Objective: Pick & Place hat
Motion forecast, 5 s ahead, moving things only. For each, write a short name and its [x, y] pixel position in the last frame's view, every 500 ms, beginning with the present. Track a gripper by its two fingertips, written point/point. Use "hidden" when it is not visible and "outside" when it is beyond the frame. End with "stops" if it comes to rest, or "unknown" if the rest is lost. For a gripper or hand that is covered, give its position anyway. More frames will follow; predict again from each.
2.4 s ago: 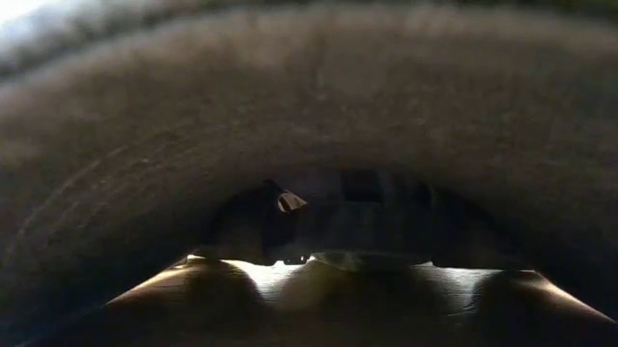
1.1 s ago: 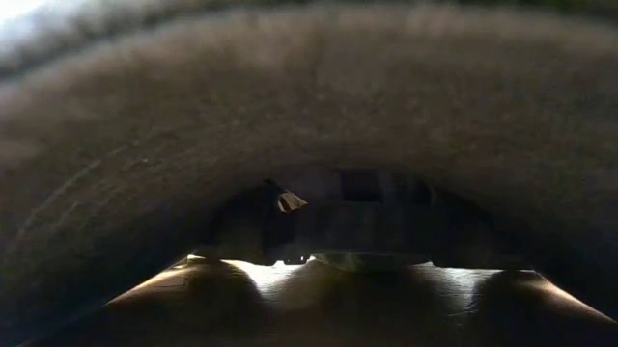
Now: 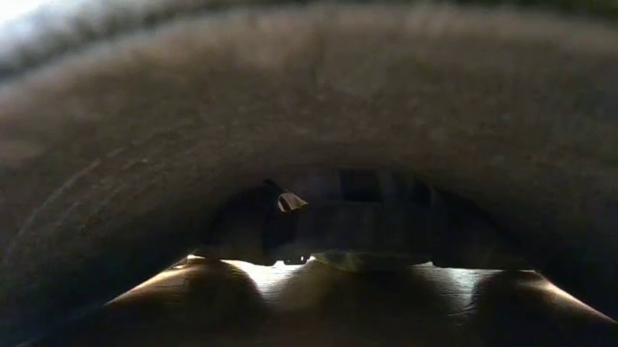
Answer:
gray baseball cap: [314, 145] [314, 145] [314, 145] [314, 145] [314, 145] [311, 137] [303, 119] [296, 100] [366, 104] [455, 113] [490, 118]
right gripper: outside outside outside outside outside outside outside outside outside [515, 84]/[521, 82] [499, 79]/[512, 71]

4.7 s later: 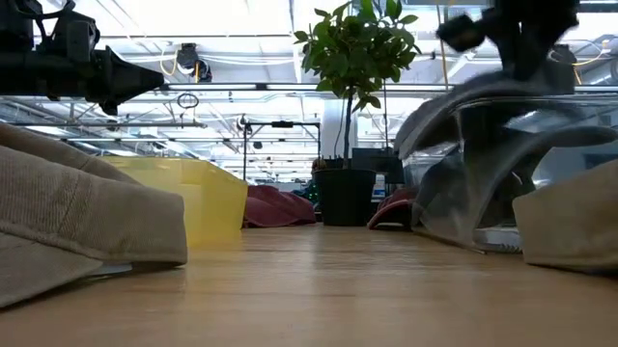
gray baseball cap: [491, 117] [489, 118] [488, 120] [488, 125] [488, 131] [489, 131] [497, 116] [504, 101] [506, 109] [504, 133] [502, 153]
right gripper: [515, 84]/[521, 82] [489, 76]/[506, 64] [463, 68]/[490, 46] [462, 84]/[487, 66] [468, 106]/[487, 95] [476, 117]/[488, 112] [491, 91]/[501, 87] [506, 65]/[514, 61] [509, 74]/[515, 71] [503, 107]/[510, 105] [498, 136]/[505, 135]

